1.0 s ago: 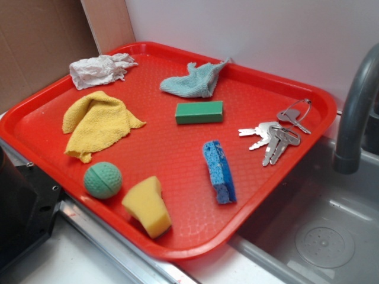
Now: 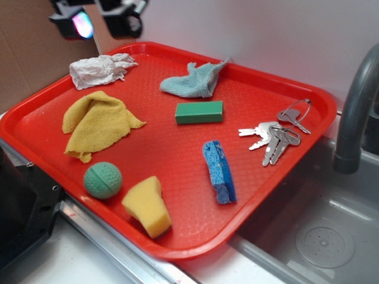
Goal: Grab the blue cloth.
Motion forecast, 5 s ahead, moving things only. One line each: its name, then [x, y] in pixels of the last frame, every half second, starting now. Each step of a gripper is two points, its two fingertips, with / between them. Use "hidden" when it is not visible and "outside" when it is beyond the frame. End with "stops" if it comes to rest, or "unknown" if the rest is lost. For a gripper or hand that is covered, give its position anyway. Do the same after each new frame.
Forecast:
light blue cloth: [194, 82] [194, 82] [194, 82] [194, 82] [194, 82] [194, 82] [194, 82] [197, 81] [197, 80] [129, 70] [119, 29]
green block: [199, 112] [199, 112] [198, 115] [171, 127] stops
robot's right gripper: [89, 40]/[129, 38] [169, 73]/[206, 74] [179, 104]/[214, 108] [171, 110]/[206, 118] [170, 111]/[205, 118] [177, 89]/[215, 97] [180, 89]/[218, 96] [197, 88]/[232, 95] [190, 89]/[208, 92] [131, 80]/[142, 80] [120, 37]/[131, 36]

